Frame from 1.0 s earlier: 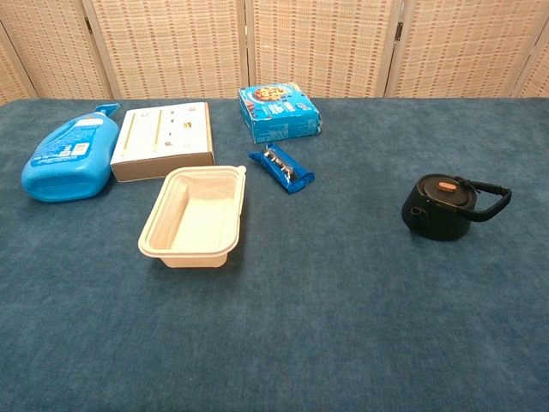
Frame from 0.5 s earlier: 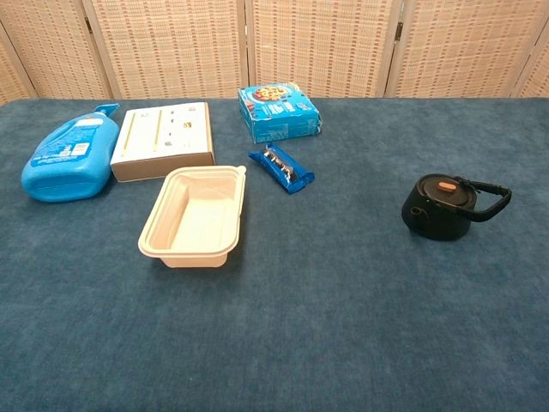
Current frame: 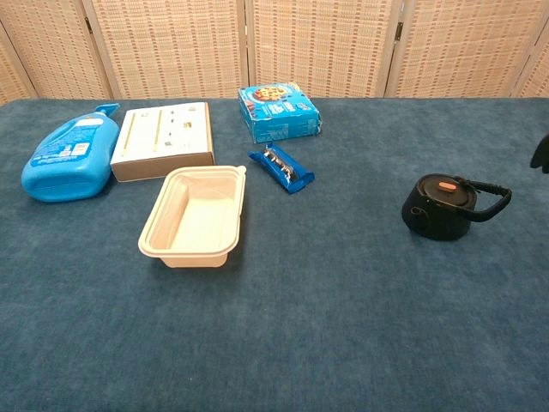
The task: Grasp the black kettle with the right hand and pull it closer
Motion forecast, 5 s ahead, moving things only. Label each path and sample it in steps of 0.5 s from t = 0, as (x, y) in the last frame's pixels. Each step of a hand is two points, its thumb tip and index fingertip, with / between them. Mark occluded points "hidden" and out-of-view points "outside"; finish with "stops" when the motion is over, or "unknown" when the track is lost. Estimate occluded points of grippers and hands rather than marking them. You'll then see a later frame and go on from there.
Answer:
black kettle: (444, 207) (444, 207) (444, 207) (444, 207) (444, 207) (445, 207) (449, 208) (452, 210) (460, 214) (483, 227) (498, 232)
right five-fingered robot hand: (547, 221)/(545, 172) (525, 239)/(498, 192) (517, 250)/(489, 205) (510, 254)/(484, 213) (510, 261)/(487, 223) (513, 268)/(484, 232) (511, 272)/(496, 241) (497, 268)/(509, 234) (491, 254)/(522, 210) (499, 237)/(538, 190) (508, 230)/(547, 181)

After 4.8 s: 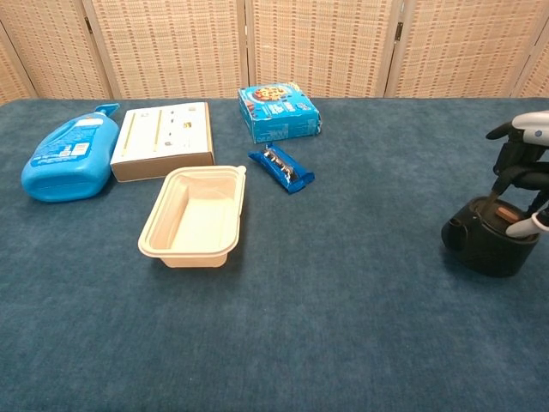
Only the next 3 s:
black kettle: (492, 231) (505, 233) (514, 236) (520, 236) (516, 228) (511, 218) (514, 212)
right five-fingered robot hand: (507, 232)/(546, 184) (510, 227)/(547, 176) (512, 218)/(547, 175) (513, 203)/(547, 173) (507, 175)/(547, 166) (499, 169)/(547, 162) (498, 170)/(547, 163)

